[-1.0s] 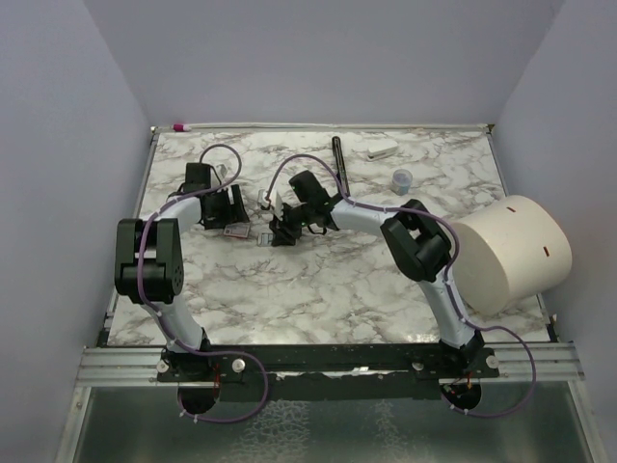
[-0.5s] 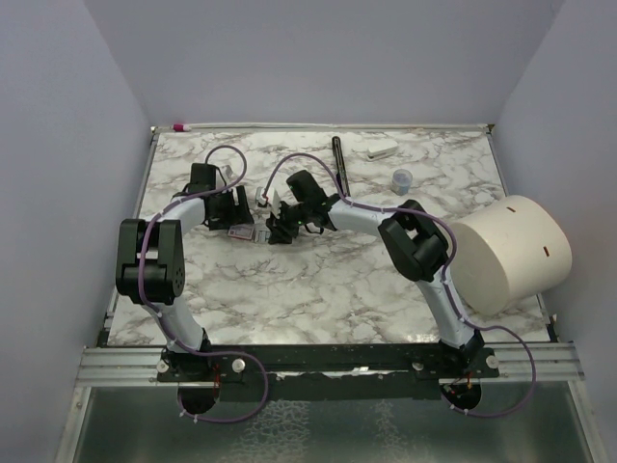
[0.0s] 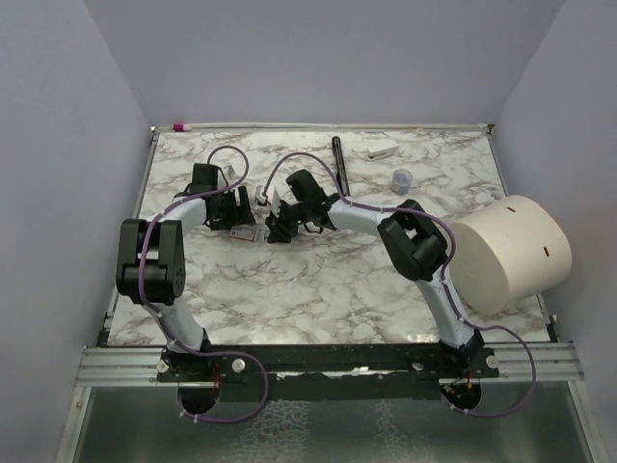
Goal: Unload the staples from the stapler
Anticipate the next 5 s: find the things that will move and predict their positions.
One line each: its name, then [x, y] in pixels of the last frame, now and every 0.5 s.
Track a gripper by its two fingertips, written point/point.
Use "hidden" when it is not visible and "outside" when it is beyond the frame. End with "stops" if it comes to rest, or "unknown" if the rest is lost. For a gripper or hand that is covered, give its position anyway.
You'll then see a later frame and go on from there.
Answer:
red and white staple box sleeve: [243, 232] [244, 232] [247, 231] [248, 231] [248, 231] [248, 231] [248, 232] [251, 232] [255, 233] stops
robot's left gripper: [234, 226]/[255, 222] [235, 227]/[256, 222] [237, 227]/[258, 223] [237, 229]/[260, 224] [232, 225]/[256, 220] [234, 229]/[255, 223] [237, 229]/[256, 223] [242, 230]/[261, 224] [246, 230]/[264, 225] stops
robot's right gripper: [268, 242]/[270, 232] [268, 240]/[271, 231] [266, 238]/[269, 229] [270, 244]/[278, 227] [287, 226]/[299, 221] [285, 236]/[291, 236] [278, 237]/[281, 238] [275, 235]/[277, 235] [272, 236]/[274, 236] stops

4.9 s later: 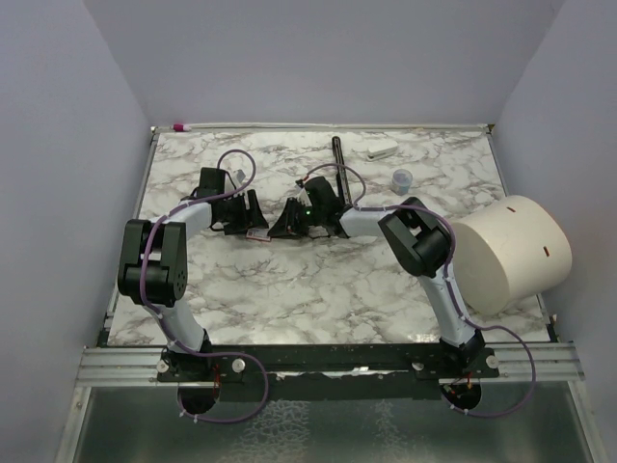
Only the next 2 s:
robot's left gripper: [250, 231]/[268, 226] [250, 230]/[269, 225] [232, 215]/[257, 209] [193, 157]/[231, 160] [167, 137]/[214, 145]
robot's right gripper: [269, 235]/[272, 237] [267, 235]/[272, 238] [298, 234]/[314, 234] [406, 193]/[444, 179] [466, 195]/[511, 180]

